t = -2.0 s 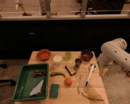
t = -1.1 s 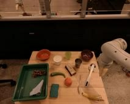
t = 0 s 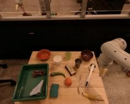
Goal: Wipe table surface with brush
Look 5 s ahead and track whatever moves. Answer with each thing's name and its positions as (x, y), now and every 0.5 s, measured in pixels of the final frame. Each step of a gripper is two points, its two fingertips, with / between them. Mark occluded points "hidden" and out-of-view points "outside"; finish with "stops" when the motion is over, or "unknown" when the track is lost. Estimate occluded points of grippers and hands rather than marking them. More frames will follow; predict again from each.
robot's right gripper: (101, 76)/(98, 61) (95, 76)/(99, 64) (89, 77)/(97, 67) (89, 77)/(97, 67) (88, 78)/(97, 69) (85, 82)/(95, 75) (83, 82)/(93, 77) (81, 82)/(92, 77) (82, 81)/(92, 77) (83, 81)/(91, 78) (86, 80)/(88, 79)

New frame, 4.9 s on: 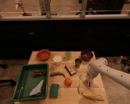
white dish brush: (91, 75) (88, 74) (87, 73) (88, 71) (90, 69) (91, 70) (92, 71) (94, 70) (97, 70) (98, 70) (97, 71)
robot's right gripper: (86, 80)/(89, 79) (87, 79)/(88, 79) (88, 77)/(89, 77) (89, 74)/(90, 74) (92, 73)/(92, 72) (94, 73)/(94, 73) (95, 74)/(95, 74) (97, 73)/(97, 73) (99, 73)/(99, 72) (101, 74)/(101, 73) (101, 72)/(101, 72)

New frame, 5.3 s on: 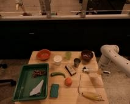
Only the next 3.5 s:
white dish brush: (95, 71) (100, 72) (99, 70) (98, 71) (100, 71) (100, 70) (98, 70) (98, 72)
robot's right gripper: (98, 74)/(98, 73) (103, 75)/(103, 74) (103, 73)/(103, 72) (100, 74)/(100, 74) (104, 75)/(104, 75) (104, 72)/(104, 72) (100, 72)/(100, 72) (102, 76)/(102, 75)

